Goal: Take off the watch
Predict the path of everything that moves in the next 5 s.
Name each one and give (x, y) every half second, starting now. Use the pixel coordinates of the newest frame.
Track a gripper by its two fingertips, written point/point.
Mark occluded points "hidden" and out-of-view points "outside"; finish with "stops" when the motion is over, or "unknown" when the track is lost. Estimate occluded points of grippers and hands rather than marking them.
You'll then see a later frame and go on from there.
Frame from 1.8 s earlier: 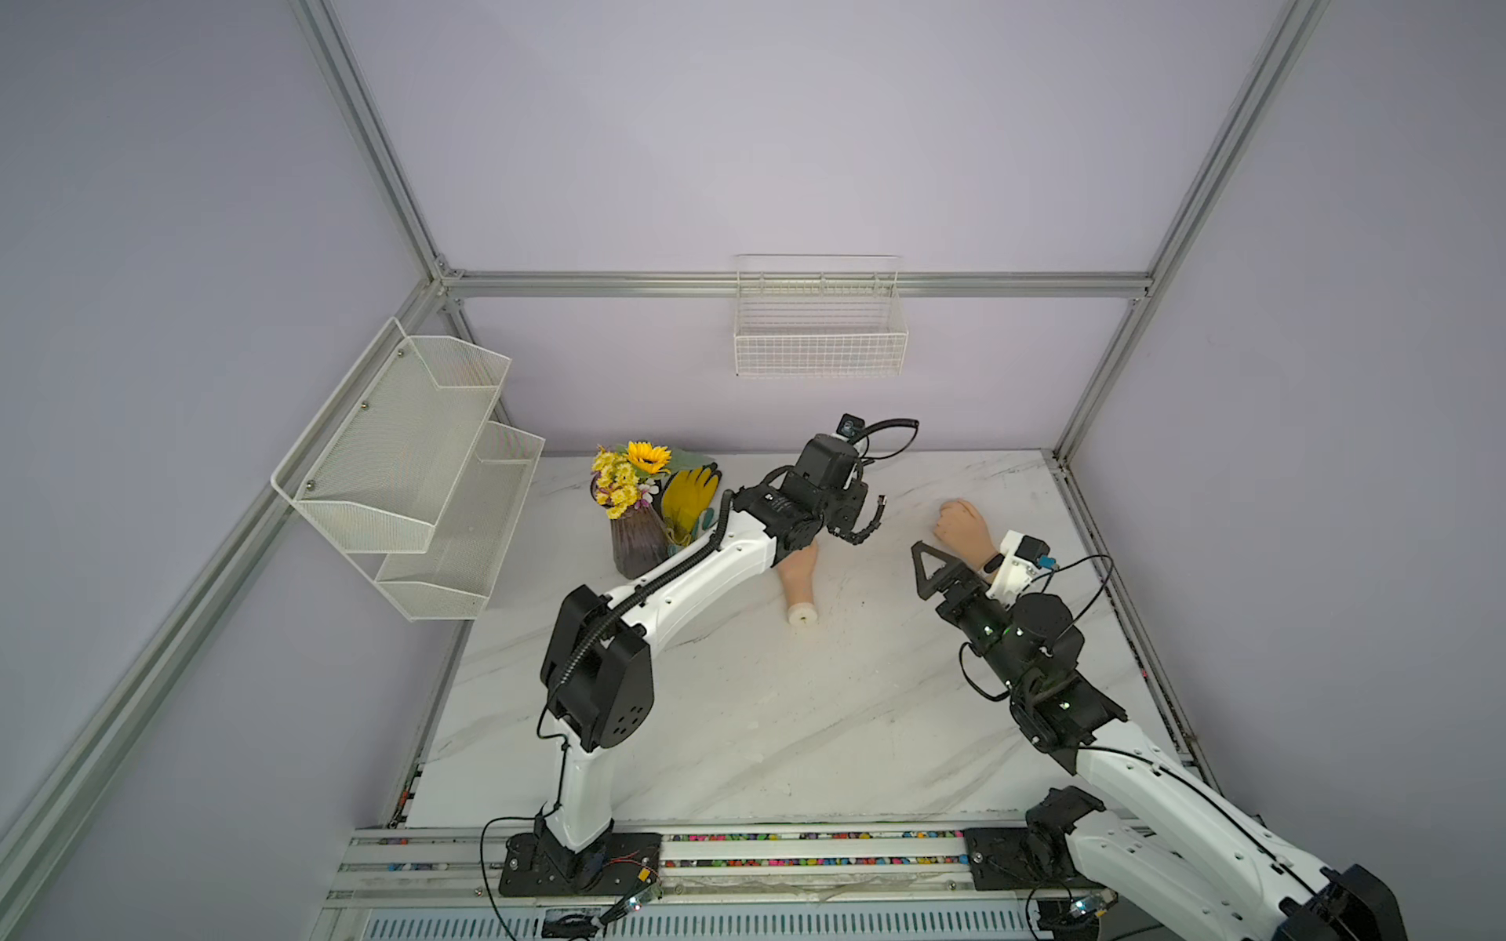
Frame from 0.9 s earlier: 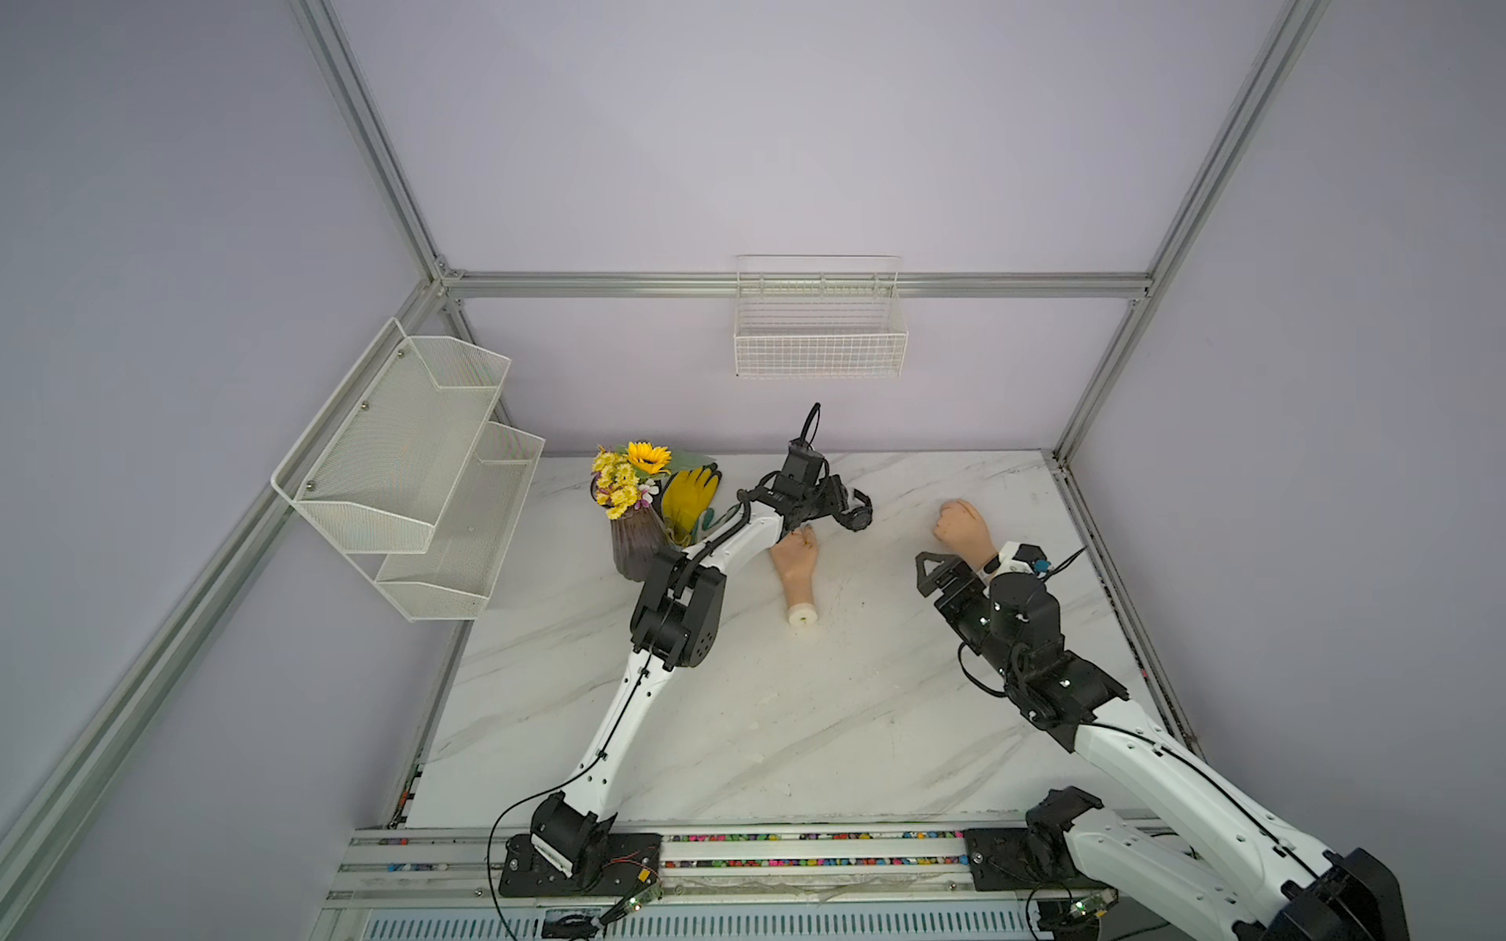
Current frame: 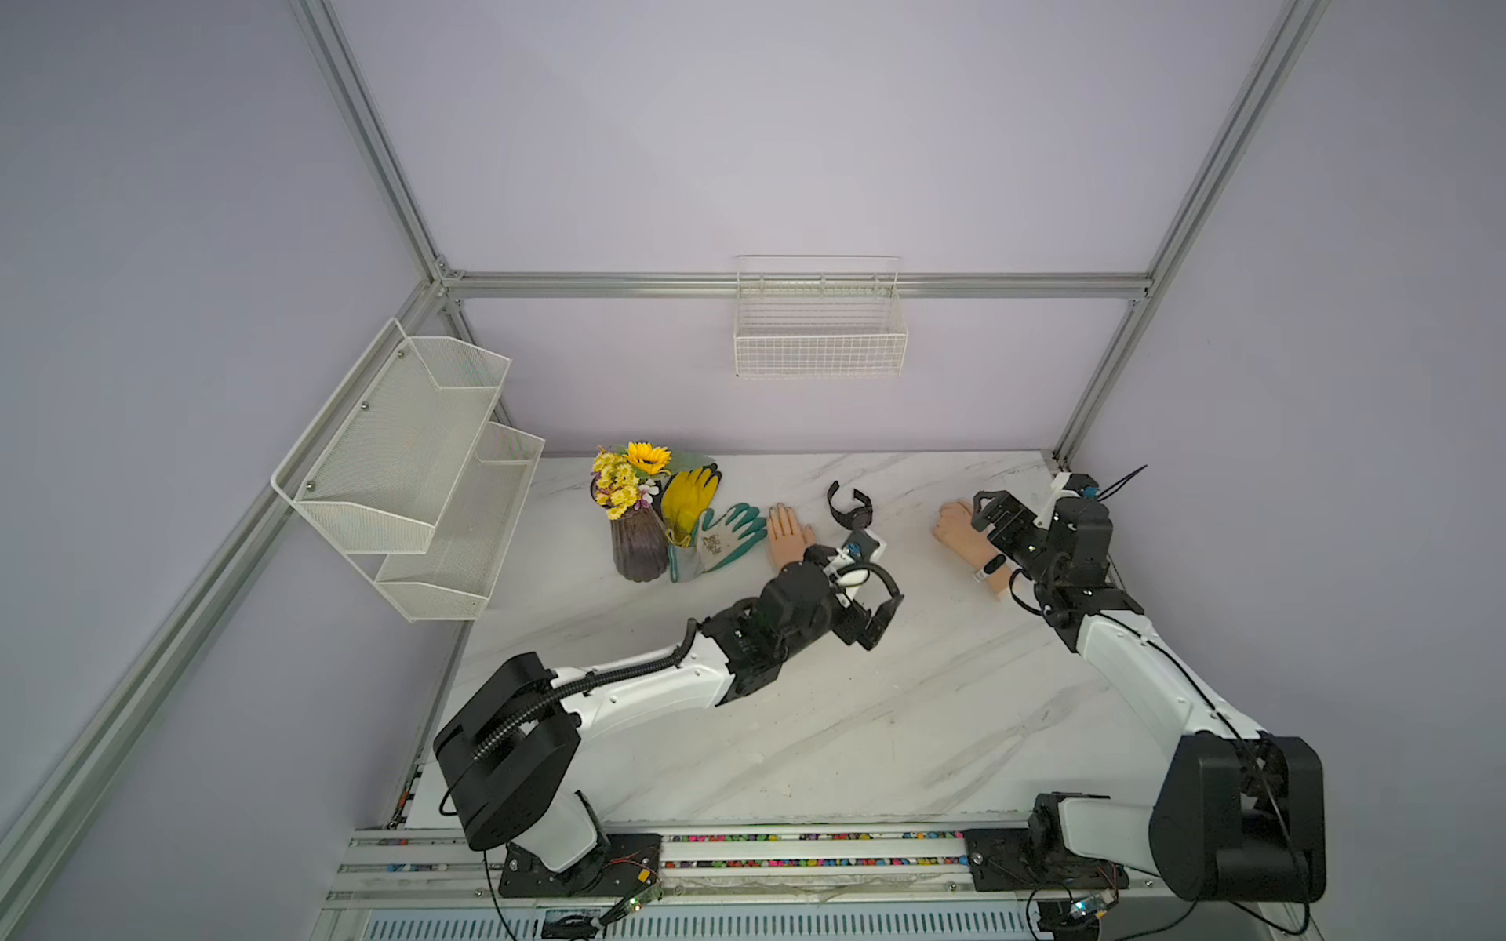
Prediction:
watch with white strap: (993, 562) (993, 562) hidden hidden hidden hidden hidden (819, 633) hidden hidden (842, 612)
mannequin hand with bent fingers: (974, 543) (974, 543) (957, 553) (953, 560) (922, 567) (865, 598) (825, 603) (821, 607) (822, 605) (831, 611) (831, 592)
robot's left gripper: (851, 551)/(902, 595) (819, 614)/(863, 664) (808, 609)/(854, 656) (807, 608)/(854, 655) (780, 595)/(834, 630) (720, 585)/(783, 598) (725, 585)/(787, 598) (783, 534)/(841, 546) (759, 537)/(811, 536) (758, 538)/(811, 540) (747, 540)/(802, 548)
robot's right gripper: (978, 495)/(1016, 526) (976, 517)/(1009, 545) (926, 551)/(953, 574) (928, 563)/(945, 579) (896, 582)/(921, 596) (829, 636)/(868, 648) (792, 633)/(843, 647) (871, 554)/(907, 577) (800, 638)/(841, 656) (810, 645)/(834, 655) (841, 624)/(865, 623)

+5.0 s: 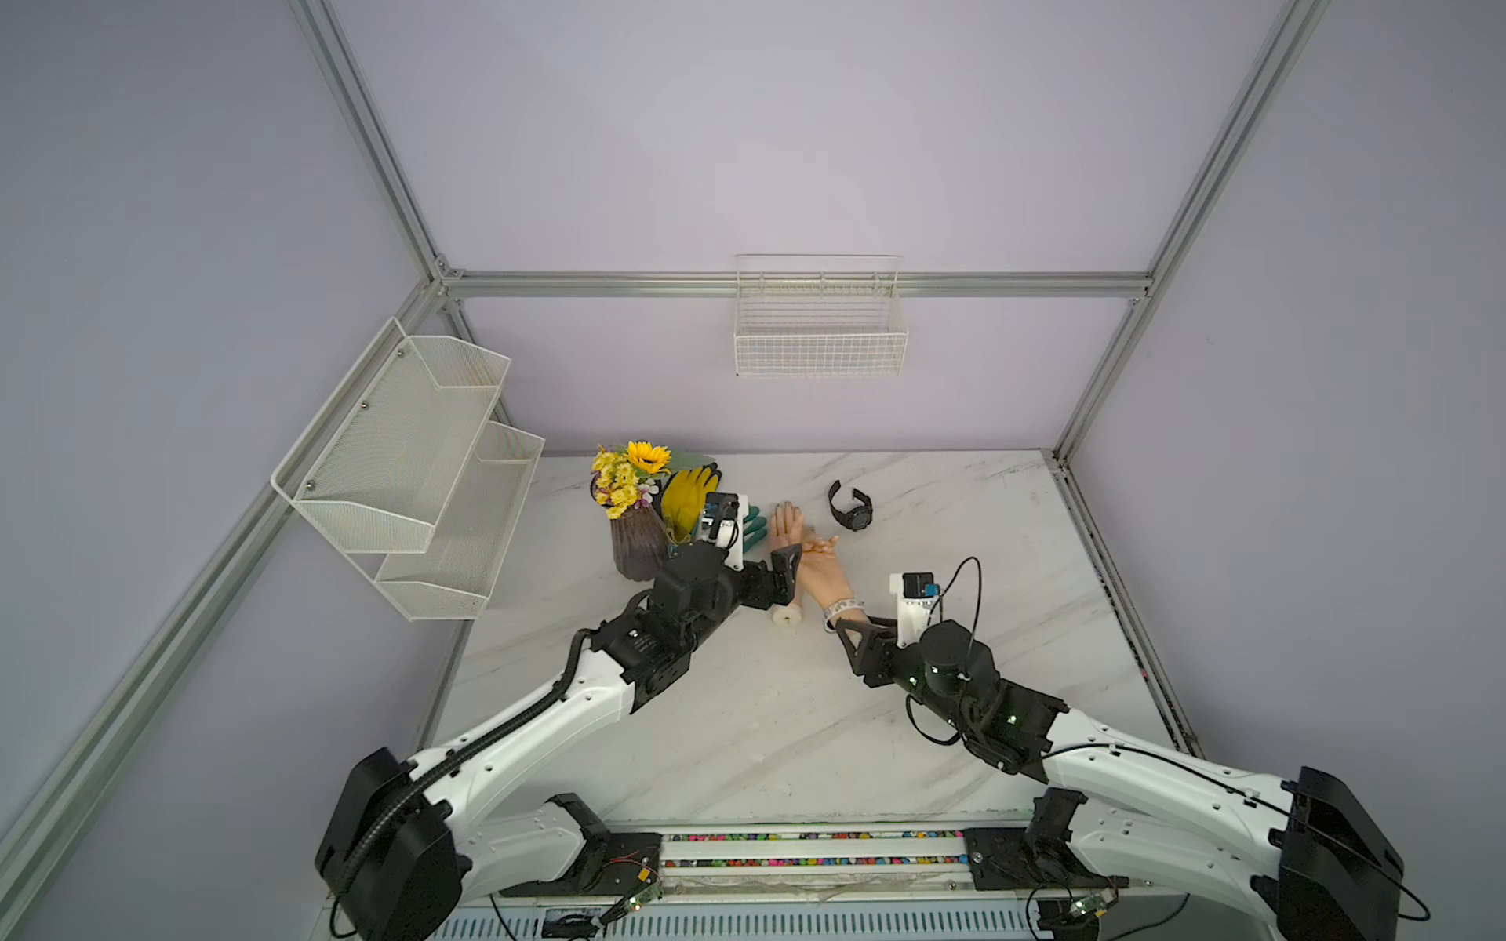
watch with white strap: (842, 612) (780, 686) (768, 704) stops
mannequin hand with bent fingers: (831, 590) (762, 678) (741, 687) (734, 687) (734, 687) (734, 687) (734, 685) (734, 685) (732, 682) (742, 674) (742, 671)
robot's left gripper: (745, 539)/(801, 548) (700, 603)/(755, 604) (695, 655)/(745, 654) (731, 726)/(762, 747) (744, 730)/(762, 747) (739, 720)/(758, 736) (710, 686)/(733, 691) (701, 714)/(738, 686) (731, 691)/(740, 678) (741, 677)/(751, 667) (733, 672)/(742, 664)
robot's right gripper: (837, 625)/(861, 622) (777, 711)/(797, 695) (751, 703)/(789, 676) (760, 685)/(792, 659) (756, 697)/(782, 679) (748, 702)/(774, 683) (751, 706)/(776, 688) (754, 703)/(770, 691) (745, 703)/(764, 693) (750, 667)/(776, 654) (745, 695)/(770, 676)

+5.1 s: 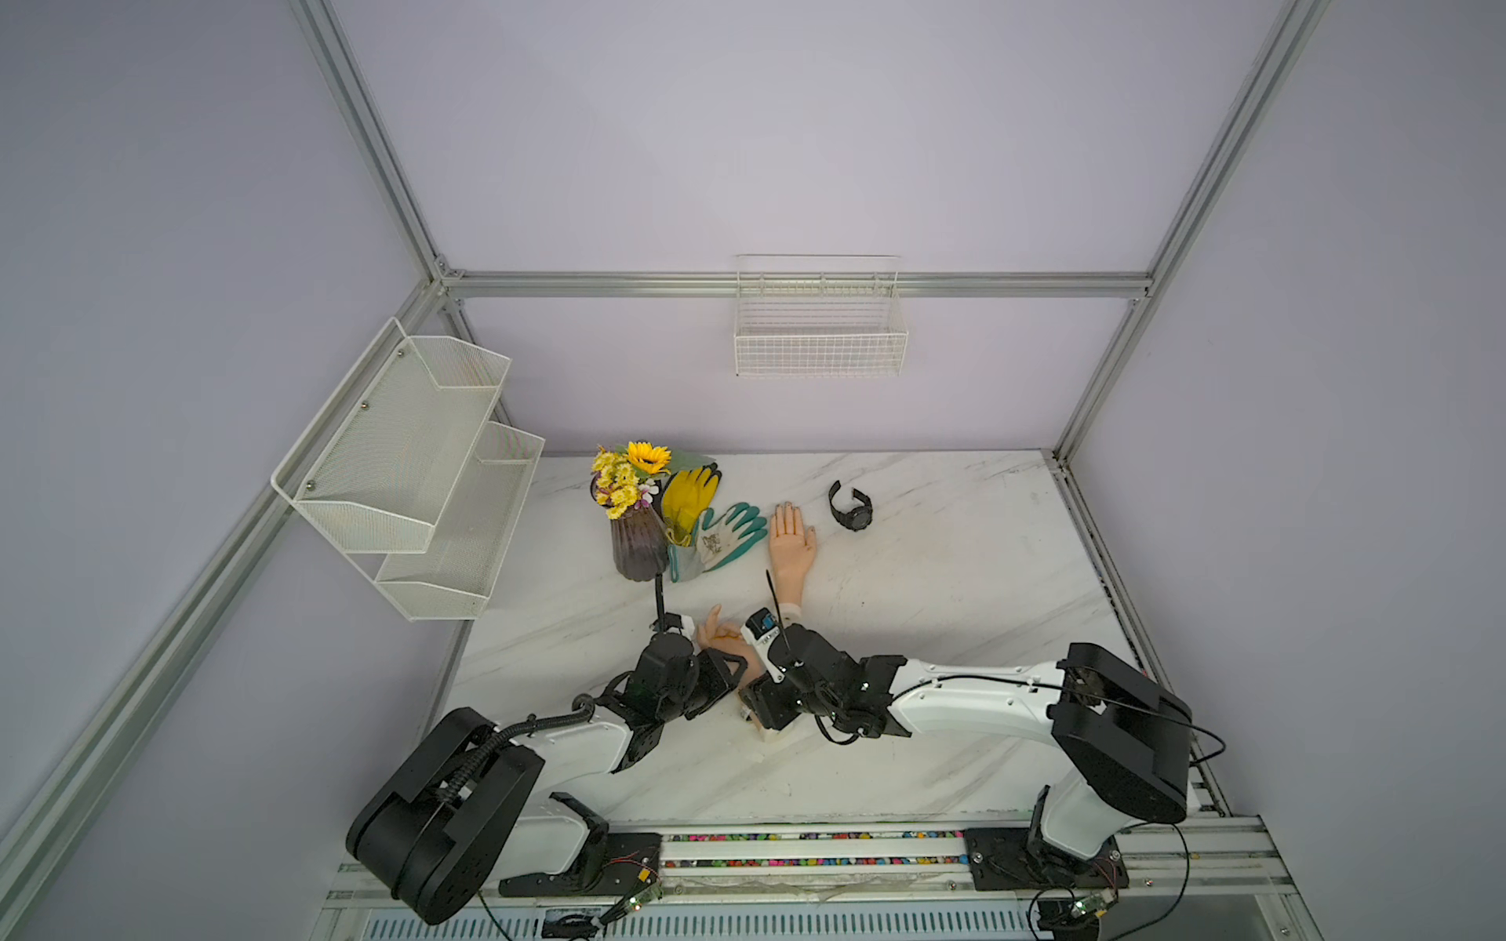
robot's right gripper: (740, 697)/(767, 676) (744, 703)/(772, 681) (744, 701)/(774, 679) (750, 689)/(777, 673) (758, 679)/(765, 675) (757, 676)/(759, 676) (762, 673)/(763, 673) (789, 661)/(791, 661) (805, 656)/(806, 656) (763, 668)/(781, 661) (745, 686)/(774, 672)

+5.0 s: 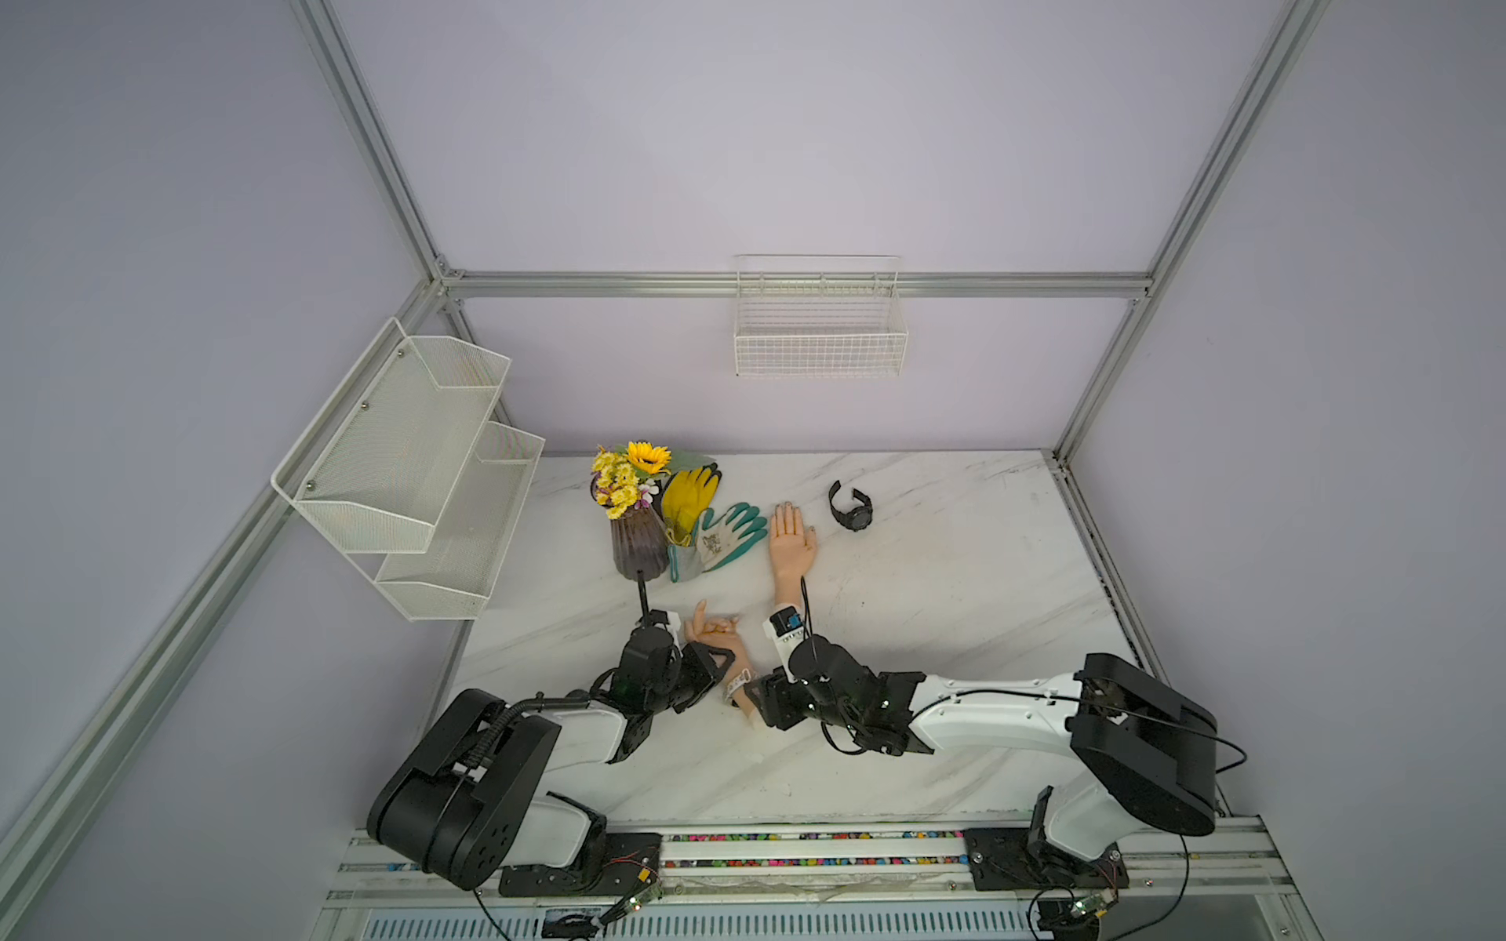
watch with white strap: (741, 687) (744, 685) hidden hidden (880, 576) (898, 499) (920, 486) (906, 492) (897, 497) stops
robot's left gripper: (721, 668)/(730, 659) (721, 669)/(729, 661) (721, 668)/(729, 660) (717, 669)/(726, 661) (713, 668)/(731, 655) (702, 663)/(741, 645) (686, 656)/(735, 652) (678, 620)/(730, 631) (662, 629)/(718, 633) stops
robot's right gripper: (745, 688)/(774, 674) (772, 667)/(774, 667) (808, 666)/(810, 666) (884, 634)/(887, 635) (913, 574)/(915, 576) (928, 490)/(929, 491) (936, 492)/(937, 494) (918, 507)/(918, 508) (901, 514)/(901, 516) (892, 504)/(892, 517) (901, 469)/(903, 494)

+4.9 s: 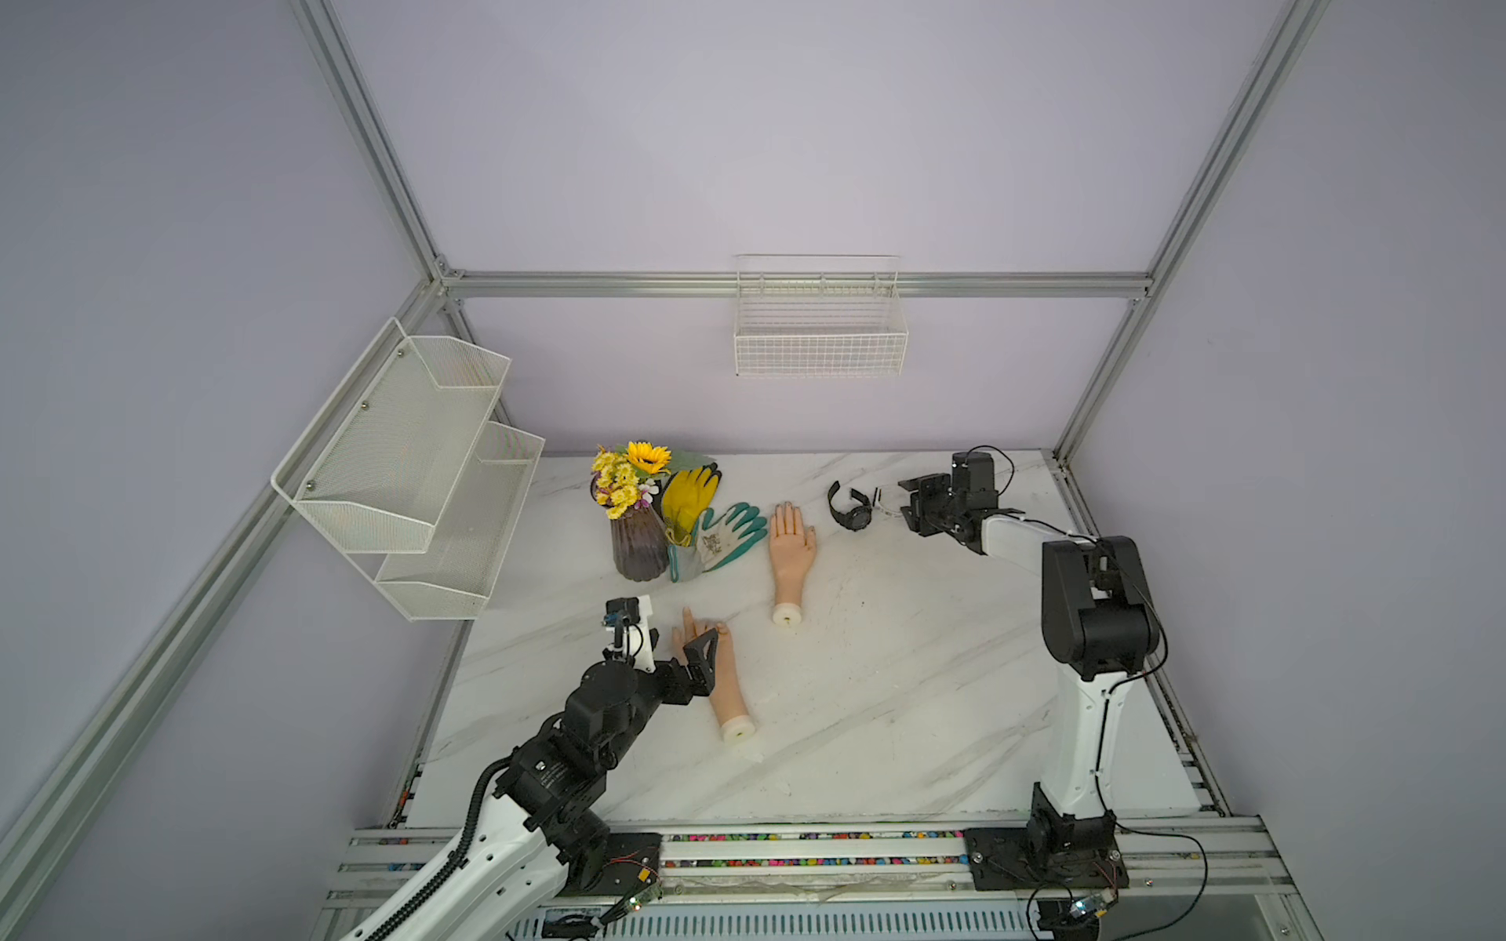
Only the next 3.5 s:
robot's left gripper: (659, 632)/(716, 633) (684, 592)/(742, 596) (636, 574)/(702, 575) (620, 574)/(687, 573) (611, 575)/(676, 576) (582, 590)/(641, 591) (566, 565)/(625, 561) (576, 578)/(633, 576)
robot's right gripper: (899, 481)/(900, 506) (933, 410)/(943, 426) (1000, 482)/(1047, 503) (1004, 513)/(1062, 533) stops

